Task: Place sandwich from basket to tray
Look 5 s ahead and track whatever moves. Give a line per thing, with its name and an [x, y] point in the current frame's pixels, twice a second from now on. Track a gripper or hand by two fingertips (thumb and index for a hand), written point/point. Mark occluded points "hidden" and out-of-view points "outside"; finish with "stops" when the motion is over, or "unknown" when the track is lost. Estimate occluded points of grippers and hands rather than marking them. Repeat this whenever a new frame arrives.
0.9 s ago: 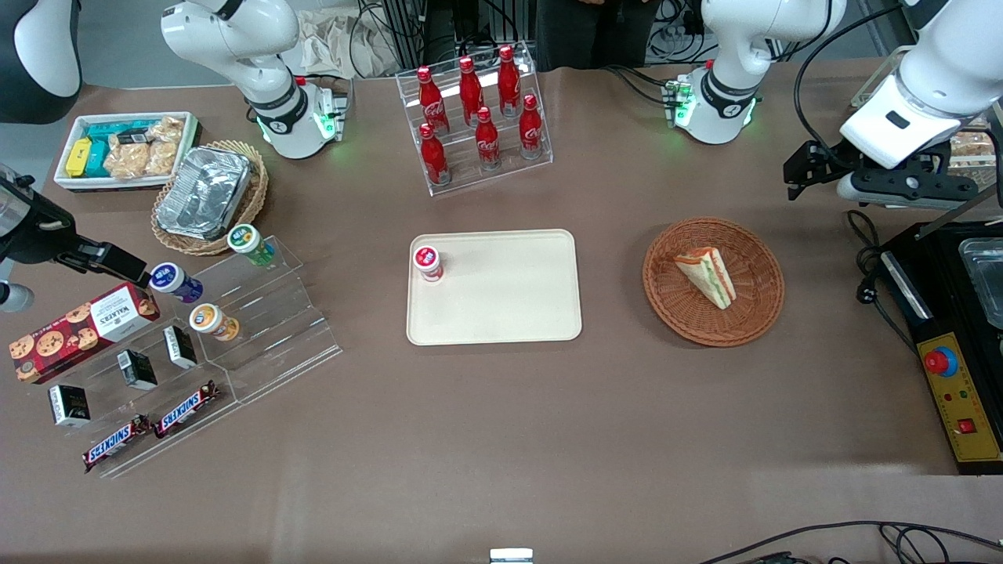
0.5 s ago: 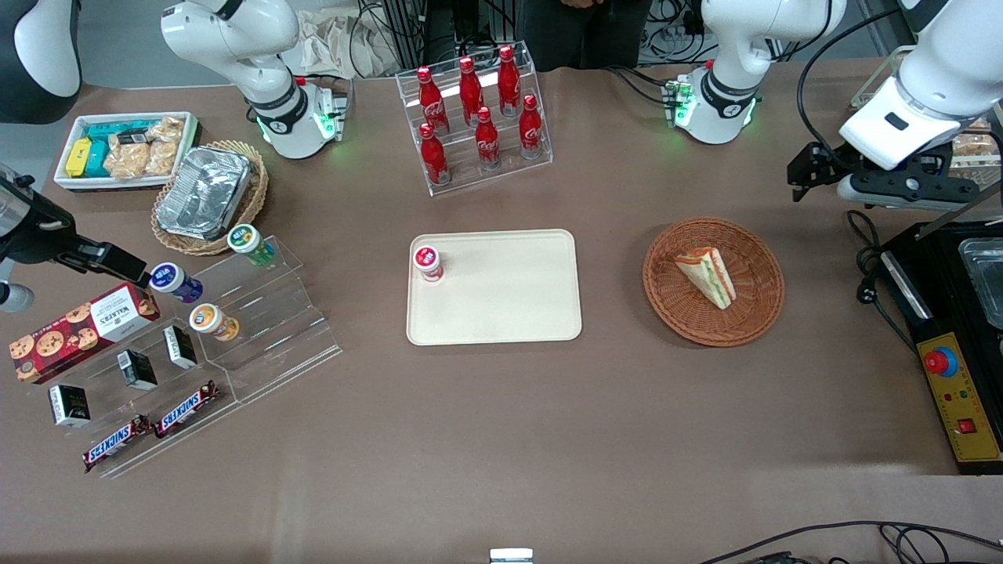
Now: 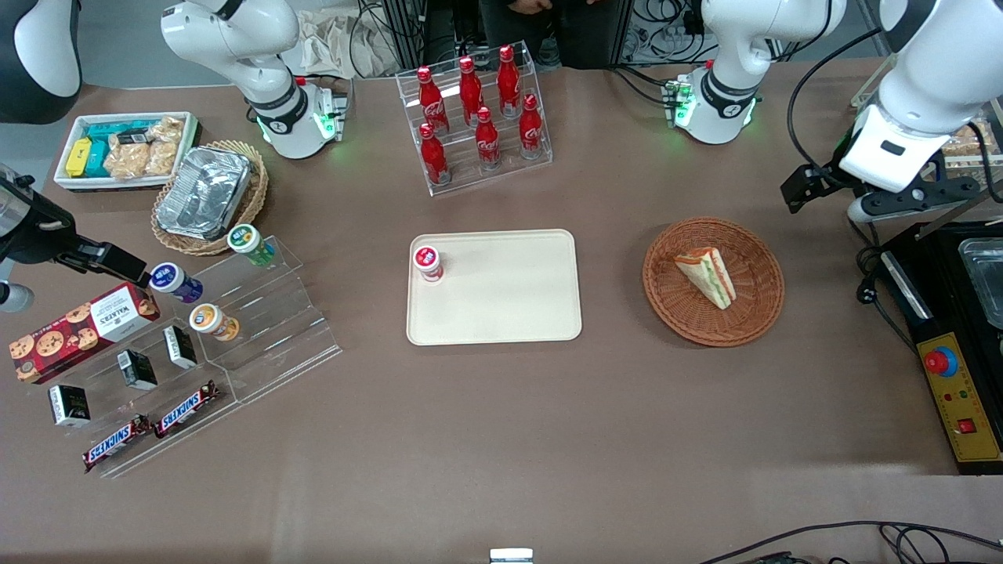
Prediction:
wrapped triangular sandwich: [707, 277] [707, 277] [707, 277] [707, 277] [707, 277] [707, 277] [707, 277] [707, 277] [730, 266] [684, 241] [632, 239]
gripper: [792, 209]/[852, 197] [774, 220]/[818, 192] [747, 240]/[779, 207] [722, 250]/[749, 218] [709, 260]/[734, 229] [702, 273]/[726, 243] [699, 274]/[723, 244] [702, 272]/[713, 258] [725, 259]/[734, 252] [681, 218]/[691, 216] [621, 204]/[632, 203]

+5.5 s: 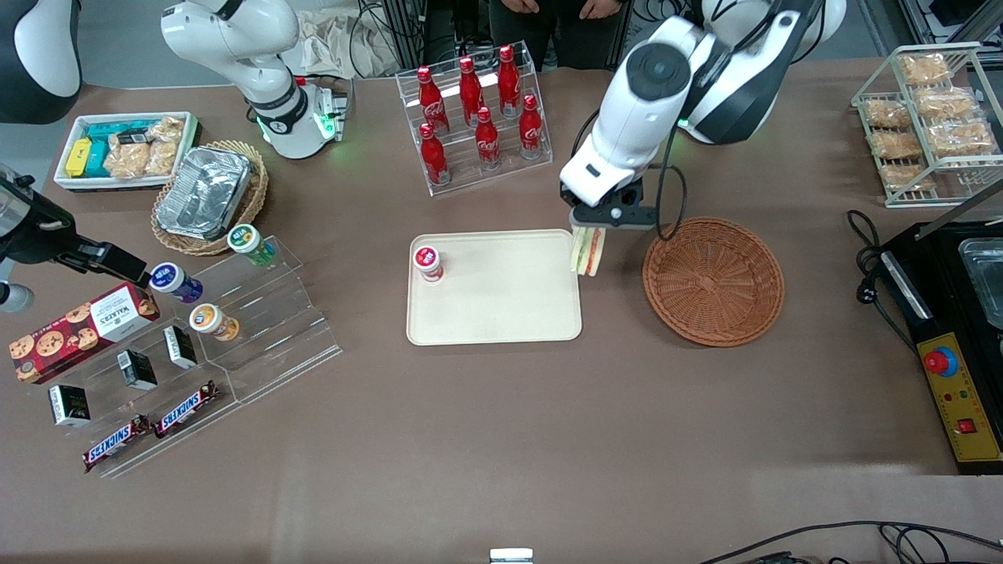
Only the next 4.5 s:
wrapped triangular sandwich: [588, 243] [572, 266] [566, 279] [557, 284] stops
human hand on the left: [538, 6]/[530, 13] [538, 5]/[530, 11] [539, 3]/[531, 9] [539, 6]/[531, 13] [539, 8]/[531, 14] [541, 10]/[534, 16] [546, 9]/[538, 15] [548, 11]/[540, 18] [537, 20]/[528, 32] [549, 33]/[539, 45]
human hand on the right: [580, 14]/[589, 19] [581, 11]/[591, 16] [581, 9]/[591, 14] [580, 13]/[590, 18] [584, 16]/[593, 21] [586, 17]/[595, 23] [589, 17]/[598, 22] [603, 17]/[613, 21] [632, 14]/[641, 17] [639, 13]/[647, 16]
gripper: [585, 217]/[595, 217] [569, 243]/[578, 243] [562, 259]/[571, 259] [552, 266]/[561, 265] [550, 270]/[563, 270] [538, 273]/[580, 273] [588, 256]/[640, 250] [677, 232]/[734, 229] [744, 222]/[805, 222] [743, 240]/[805, 242]

